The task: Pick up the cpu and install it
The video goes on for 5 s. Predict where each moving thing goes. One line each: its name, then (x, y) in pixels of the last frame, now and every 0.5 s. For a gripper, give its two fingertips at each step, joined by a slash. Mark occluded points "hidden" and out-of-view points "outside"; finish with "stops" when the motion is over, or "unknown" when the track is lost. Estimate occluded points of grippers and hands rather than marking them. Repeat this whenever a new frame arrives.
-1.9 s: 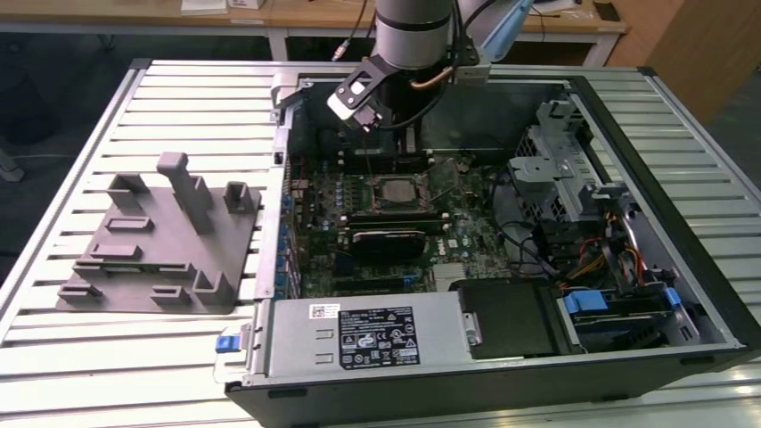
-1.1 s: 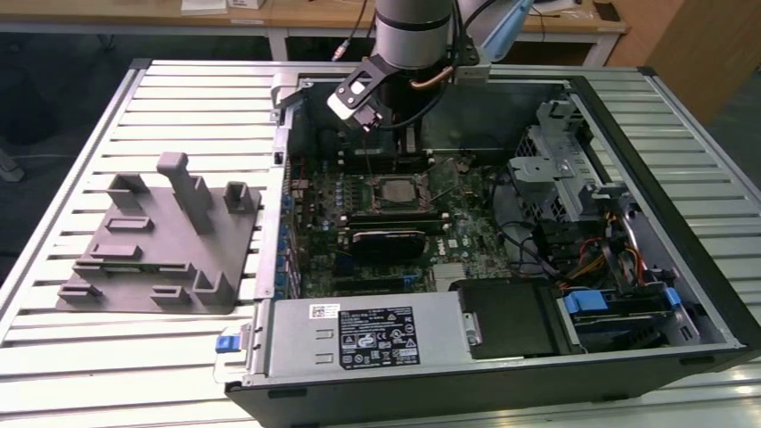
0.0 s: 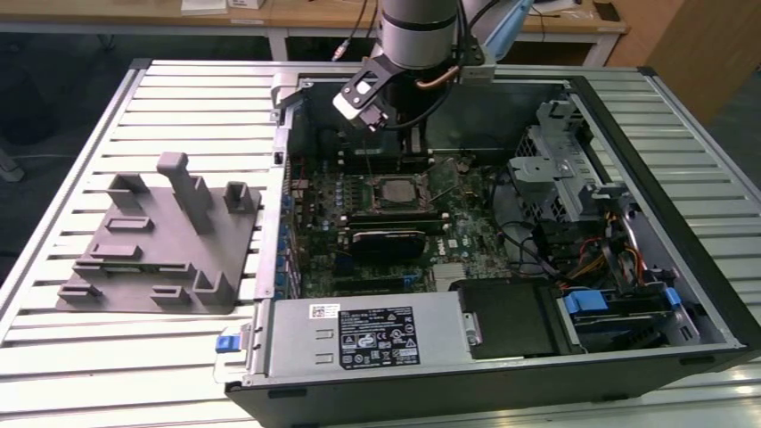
gripper: (406, 175)/(406, 175) (414, 175)/(414, 175) (423, 175)/(423, 175) (425, 174)/(425, 174) (426, 173)/(425, 173) (428, 173)/(428, 172) (438, 173)/(438, 172) (449, 172)/(448, 172) (459, 172)/(459, 172) (467, 172)/(467, 172) (467, 174)/(467, 174)

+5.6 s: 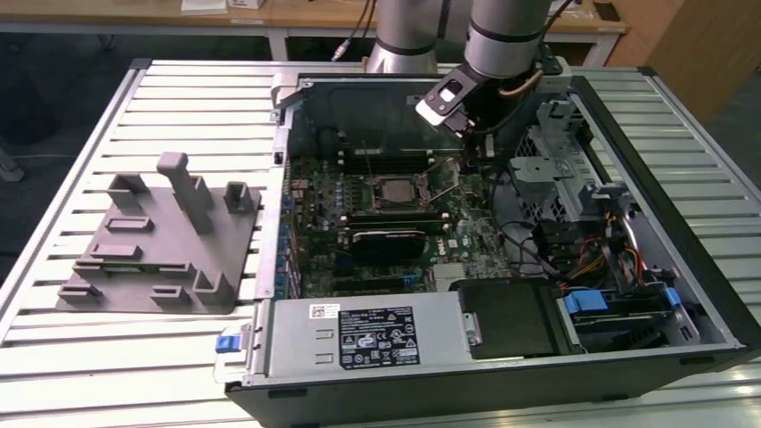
metal CPU socket load plate: (441, 180) (441, 180) (441, 180) (437, 177) (430, 177) (418, 183) (407, 188) (401, 191) stops
gripper: (466, 178)/(466, 178) (466, 179)/(466, 178) (462, 179)/(462, 178) (453, 179)/(453, 178) (442, 179)/(442, 178) (433, 179)/(433, 179) (425, 179)/(425, 179) (420, 179)/(420, 179) (414, 181)/(414, 180) (409, 183)/(409, 183) (404, 186)/(404, 185)

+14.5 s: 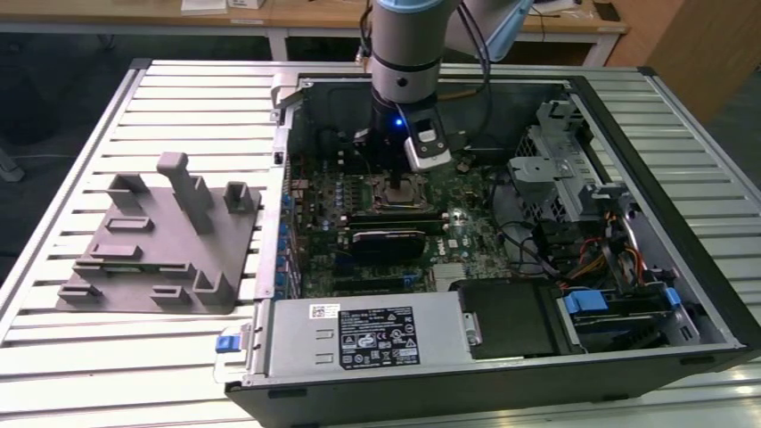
gripper: (395, 190)/(394, 190) (394, 193)/(394, 193) (390, 194)/(389, 194) (389, 195)/(388, 195) (383, 195)/(383, 195) (380, 197)/(380, 196) (379, 198)/(379, 198) (379, 198)/(379, 198) (380, 197)/(379, 197) stops

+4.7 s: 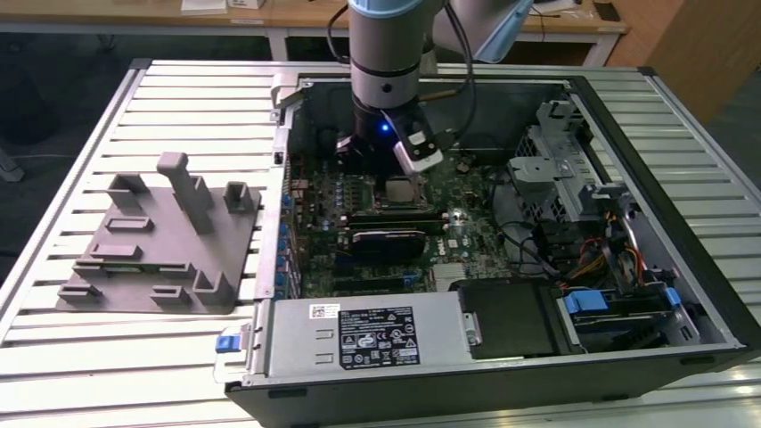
gripper: (380, 193)/(380, 193) (380, 191)/(380, 191) (385, 191)/(385, 191) (395, 191)/(394, 191) (399, 191)/(399, 191) (399, 188)/(399, 188) (400, 183)/(400, 183) stops

